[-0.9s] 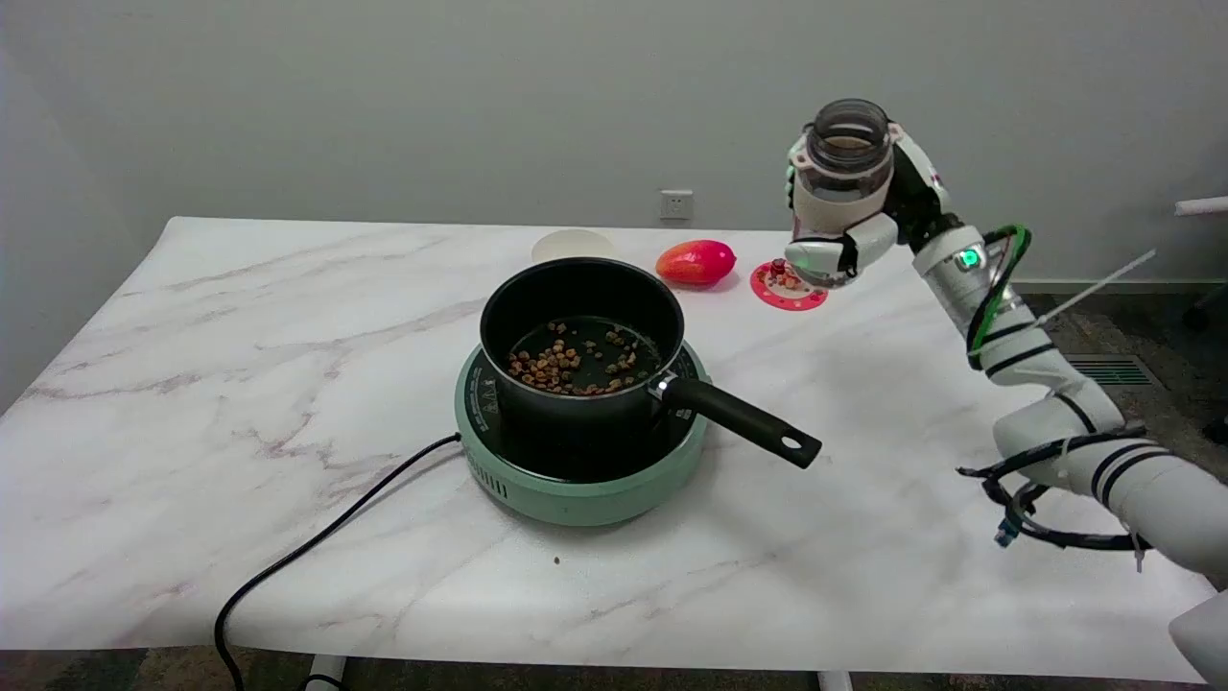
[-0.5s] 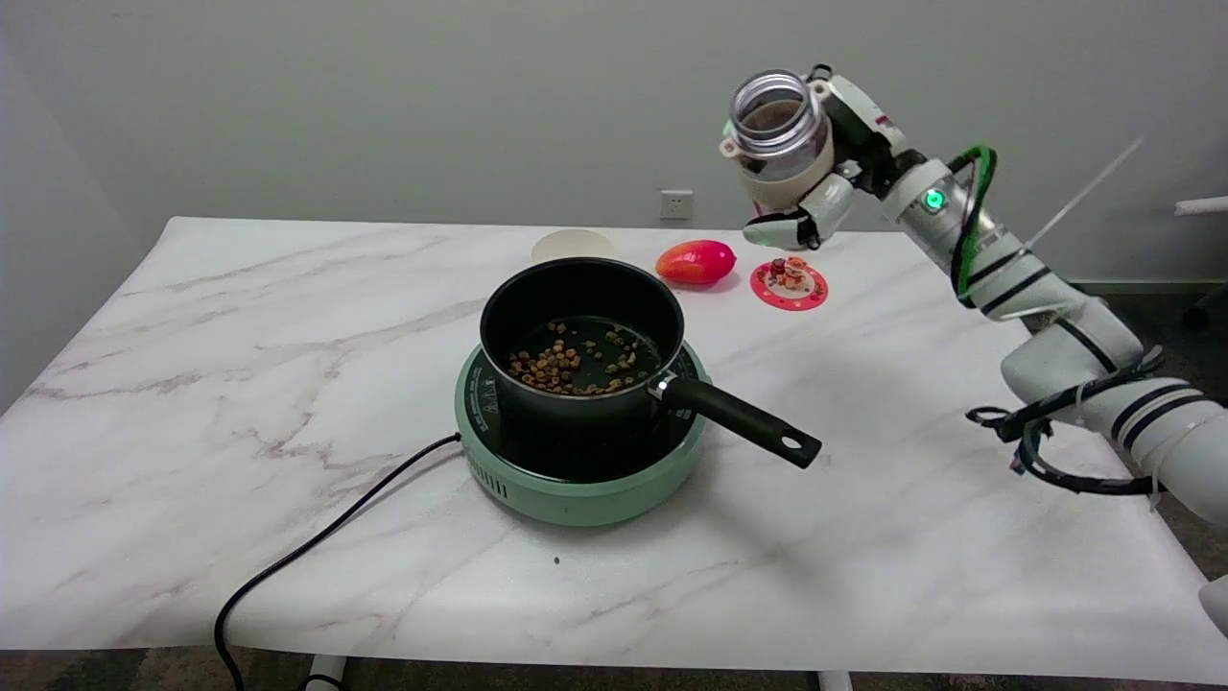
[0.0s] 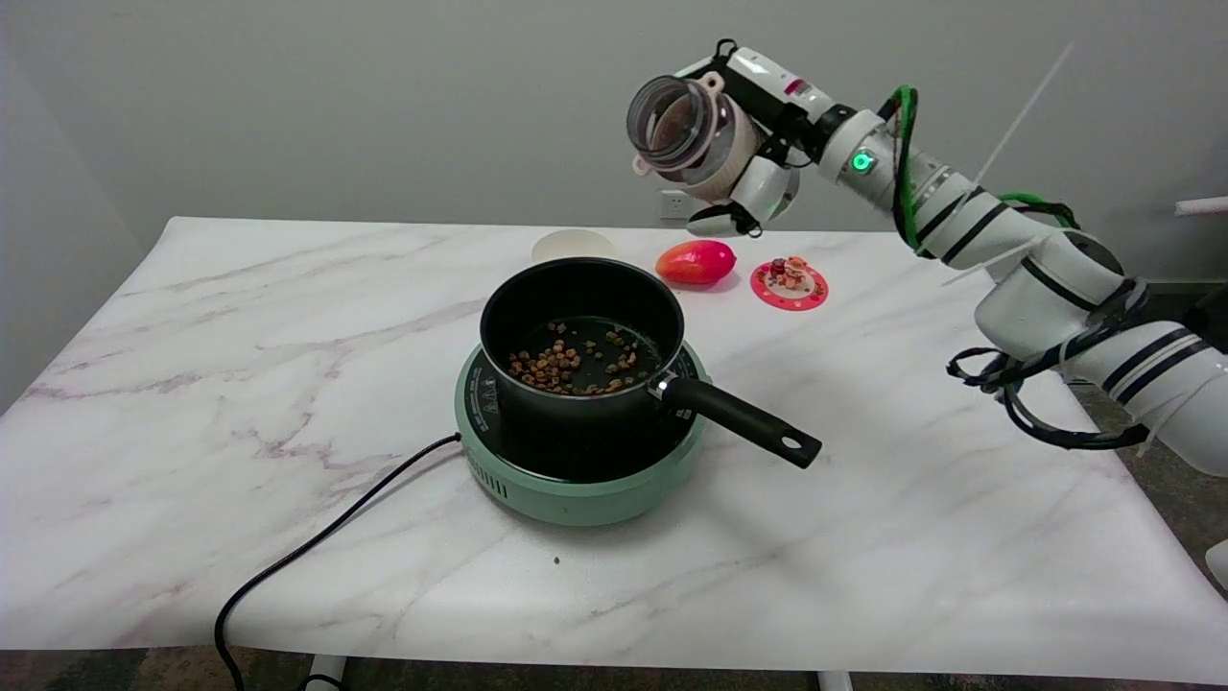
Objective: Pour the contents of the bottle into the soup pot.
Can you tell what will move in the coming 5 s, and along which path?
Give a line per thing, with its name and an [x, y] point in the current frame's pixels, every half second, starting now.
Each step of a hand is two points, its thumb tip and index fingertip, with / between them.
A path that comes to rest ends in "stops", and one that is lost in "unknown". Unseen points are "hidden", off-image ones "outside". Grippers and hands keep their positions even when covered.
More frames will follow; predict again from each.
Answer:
clear bottle with pink collar: [716, 152] [675, 167] [670, 196] [681, 200] [683, 189] [680, 181] [675, 177] [671, 172] [654, 147] [633, 117] [626, 116]
white five-fingered robot hand: [693, 225]/[670, 159] [675, 236]/[637, 180] [685, 261]/[626, 207] [691, 265]/[626, 215] [696, 251]/[626, 209] [695, 243]/[623, 207] [689, 239]/[619, 207] [682, 235]/[615, 207] [665, 217]/[595, 189] [645, 194]/[571, 166] [638, 196]/[565, 167]

